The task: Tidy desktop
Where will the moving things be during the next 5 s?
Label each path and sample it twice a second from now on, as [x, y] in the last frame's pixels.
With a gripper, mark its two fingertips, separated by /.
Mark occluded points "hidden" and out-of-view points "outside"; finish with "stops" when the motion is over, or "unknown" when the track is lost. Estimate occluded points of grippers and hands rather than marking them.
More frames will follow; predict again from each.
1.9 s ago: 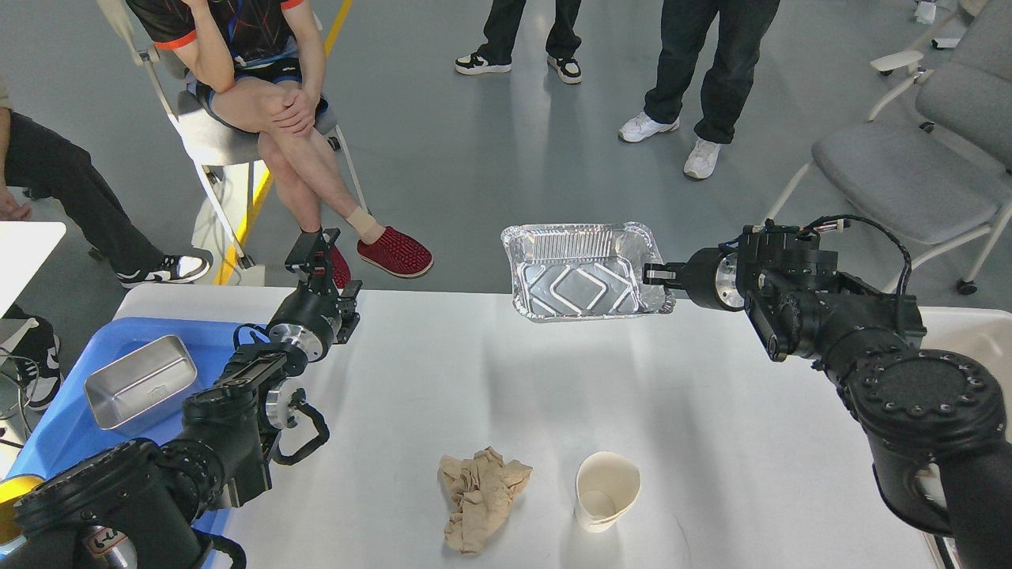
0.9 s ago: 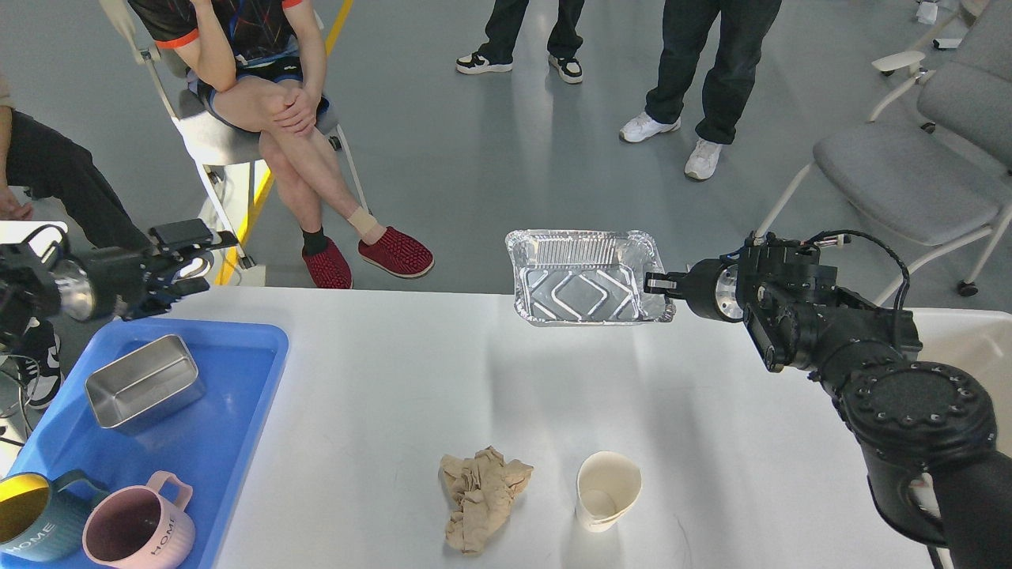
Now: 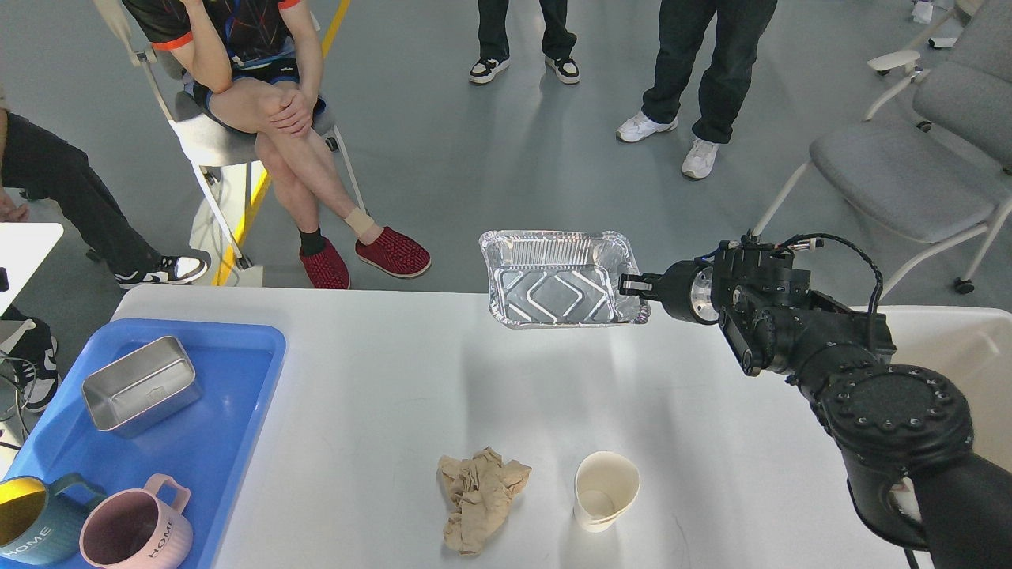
aluminium foil tray: [563, 278] [560, 277] [558, 276] [557, 272] [557, 266] [556, 260] [555, 258] [556, 257] [563, 255] [570, 252] [574, 251]
robot's left gripper: [10, 277]/outside [150, 255]/[103, 269] [411, 319]/[369, 312] [528, 439]/[486, 415] [581, 435]/[535, 413] [584, 457]/[539, 434] [578, 464]/[548, 447] [576, 463]/[553, 450] [589, 457]/[551, 439] [564, 378]/[523, 365] [277, 277]/[237, 280]
robot's right gripper: [618, 282]/[618, 282] [617, 281]/[617, 281] [615, 282]/[615, 282] [613, 277]/[613, 277] [613, 269]/[613, 269] [612, 264]/[612, 264] [612, 263]/[612, 263] [613, 263]/[613, 263] [613, 264]/[613, 264] [629, 257]/[629, 257] [632, 258]/[632, 258]

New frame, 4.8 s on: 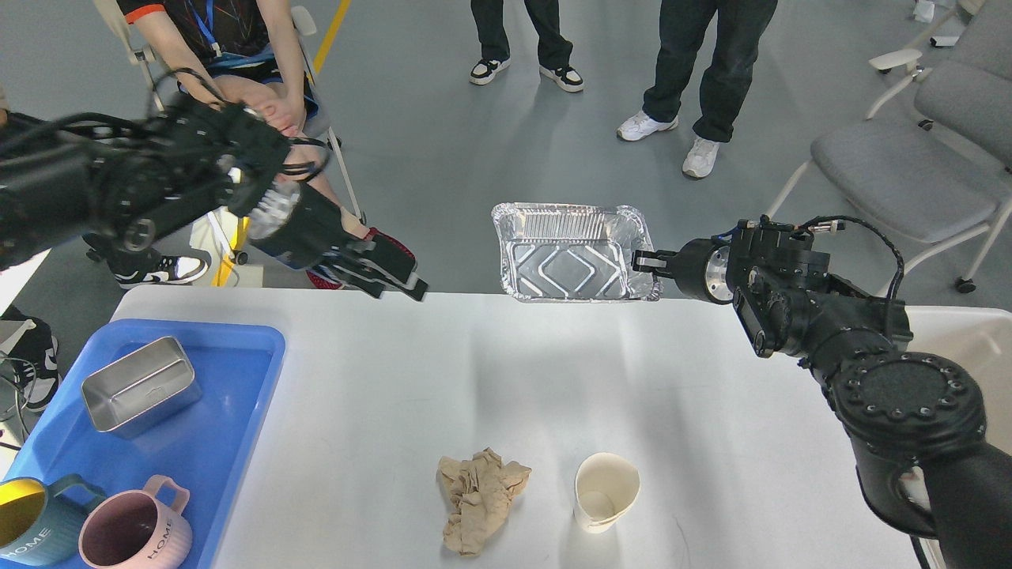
aluminium foil tray: [574, 251] [574, 251] [575, 250] [577, 247] [578, 246] [582, 245] [584, 243] [591, 242] [599, 237] stops
robot's left gripper: [378, 274]/[338, 274] [276, 297]/[237, 297] [500, 380]/[464, 367] [606, 431]/[567, 416] [587, 450]/[549, 432] [582, 461]/[544, 443] [589, 452]/[551, 437] [607, 446]/[567, 435] [622, 476]/[582, 465] [609, 479]/[570, 467] [598, 470]/[574, 463]
robot's right gripper: [632, 258]/[632, 258] [631, 257]/[631, 257] [632, 257]/[632, 257] [633, 253]/[633, 253] [635, 253]/[635, 253] [635, 252]/[635, 252] [642, 250]/[642, 250] [644, 248]/[644, 248] [659, 243]/[659, 243] stops

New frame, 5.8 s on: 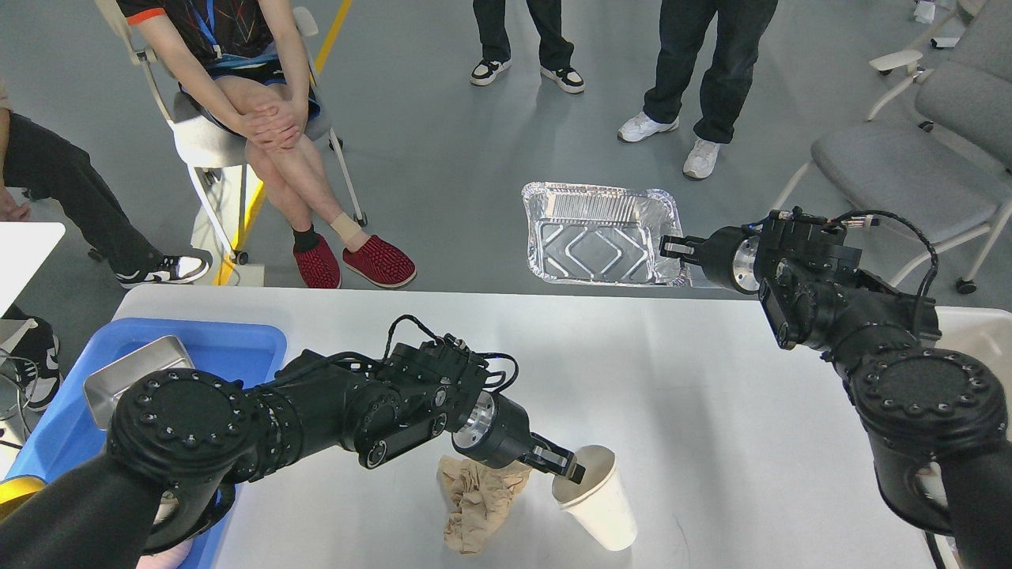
white paper cup: [596, 496] [584, 486] [566, 425] [589, 349] [648, 193] [596, 152] [586, 174] [570, 194] [568, 223] [604, 237] [623, 248]
robot's left gripper: [582, 470]/[582, 470] [575, 466]/[574, 466] [546, 389]/[546, 389] [585, 300]/[585, 299] [641, 151]/[641, 150] [584, 122]/[583, 122] [568, 165]/[567, 165] [545, 180]/[543, 179] [545, 201]/[535, 198] [575, 195]/[522, 182] [528, 188]/[475, 181]

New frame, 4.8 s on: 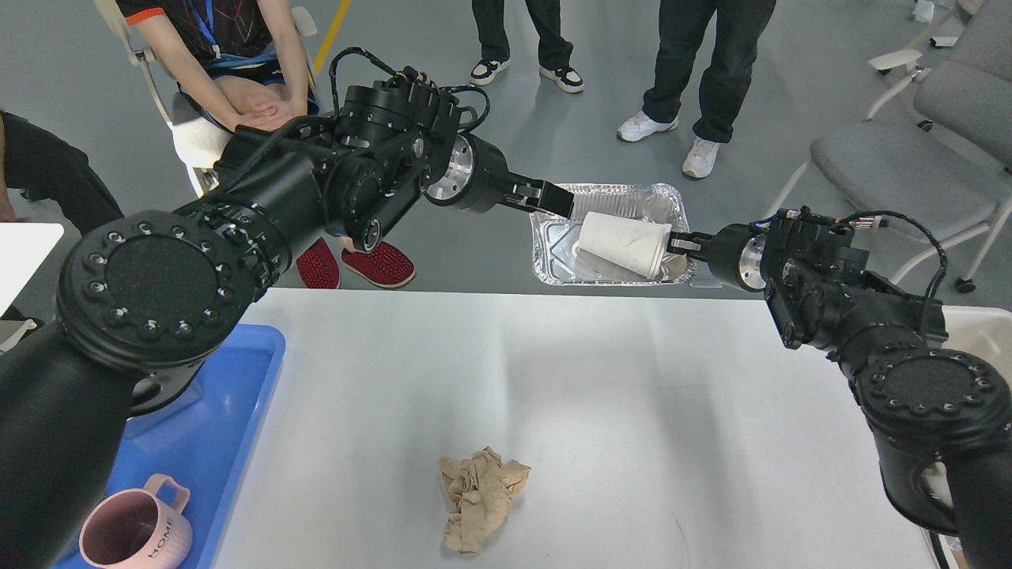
aluminium foil tray: [610, 234] [598, 237] [596, 237] [596, 237] [593, 237] [585, 237] [583, 232] [581, 228] [581, 222] [581, 216] [579, 214]
white paper cup: [625, 245] [614, 251] [612, 252] [612, 253] [608, 253] [601, 252] [600, 248] [599, 243] [598, 238] stops
robot's left gripper: [572, 205]/[519, 194] [516, 169]/[462, 164] [427, 130]/[374, 137] [129, 150]/[79, 173] outside [199, 174]/[149, 189] [477, 356]/[433, 340] [483, 440]/[440, 417] [492, 479]/[451, 452] [508, 494]/[467, 467] [509, 506]/[494, 495]
robot's right gripper: [666, 237]/[666, 237] [654, 240]/[654, 240] [653, 242]/[653, 242] [654, 241]/[654, 241] [647, 241]/[647, 241] [642, 239]/[642, 239] [641, 234]/[641, 234] [640, 229]/[640, 229] [642, 225]/[642, 225] stops

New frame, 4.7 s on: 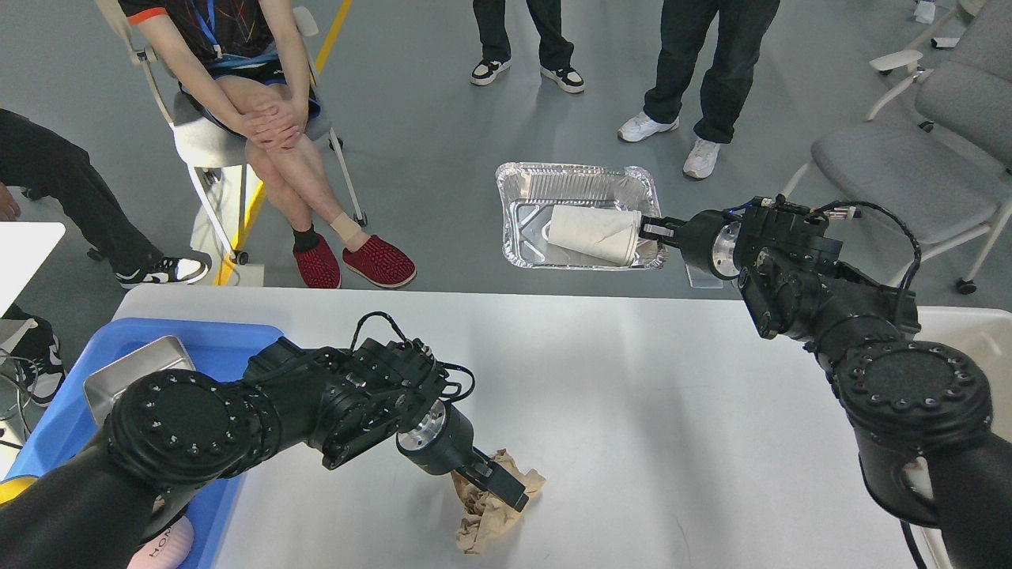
crumpled brown paper: [492, 499] [490, 507] [492, 495] [538, 384] [604, 276] [642, 180] [559, 157] [504, 183] [510, 182] [521, 188] [515, 200]
robot's left gripper: [521, 498]/[483, 474] [499, 506]/[493, 501] [498, 484]/[498, 484] [536, 390]/[535, 389] [628, 252]/[628, 251] [660, 157]/[659, 157] [570, 145]/[568, 145] [491, 171]/[489, 170] [511, 163]/[509, 162] [526, 180]/[523, 179] [534, 194]/[501, 184]

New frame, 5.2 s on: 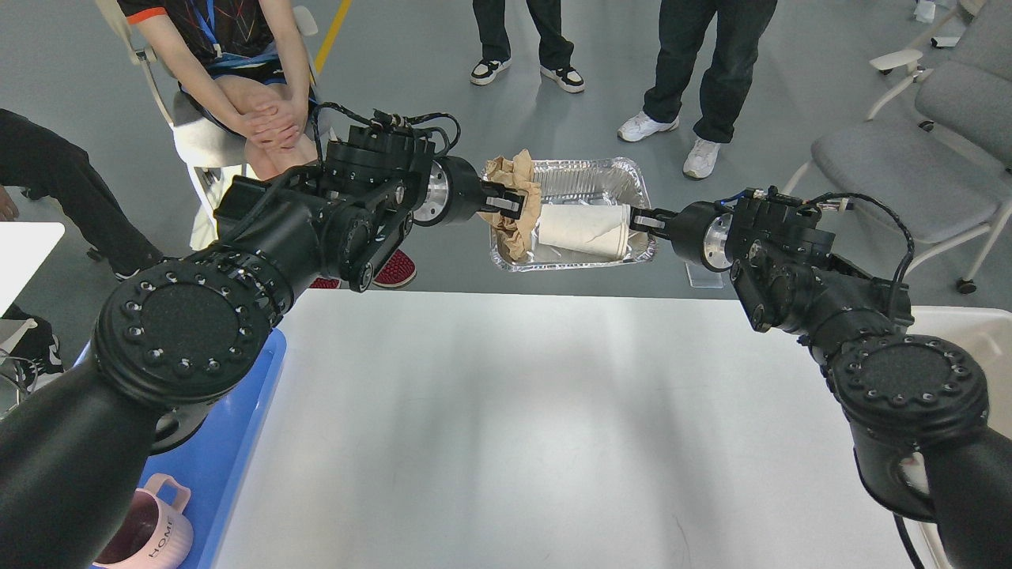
aluminium foil tray: [571, 213] [574, 214] [587, 226] [606, 244] [683, 269] [785, 297] [888, 350] [944, 401] hidden hidden hidden
white paper cup: [585, 229] [588, 230] [601, 243] [618, 263] [696, 286] [795, 314] [896, 363] [954, 408] hidden hidden hidden
crumpled brown paper: [512, 204] [517, 209] [530, 220] [549, 232] [632, 248] [741, 264] [852, 301] [914, 340] hidden hidden hidden
robot's left gripper: [537, 198]/[486, 184] [546, 185]/[491, 172] [513, 137]/[457, 136] [402, 104]/[366, 137] [322, 154]/[330, 203] [318, 158]/[333, 207] [323, 155]/[338, 203] [329, 155]/[344, 203] [335, 154]/[351, 202] [332, 153]/[349, 201] [323, 149]/[344, 197]
robot's right gripper: [627, 212]/[627, 212] [630, 212]/[630, 212] [645, 230]/[645, 230] [661, 251]/[661, 251] [682, 276]/[682, 276] [818, 317]/[818, 317] [953, 392]/[953, 392] [1003, 465]/outside [1005, 490]/outside outside [856, 237]/[822, 287]

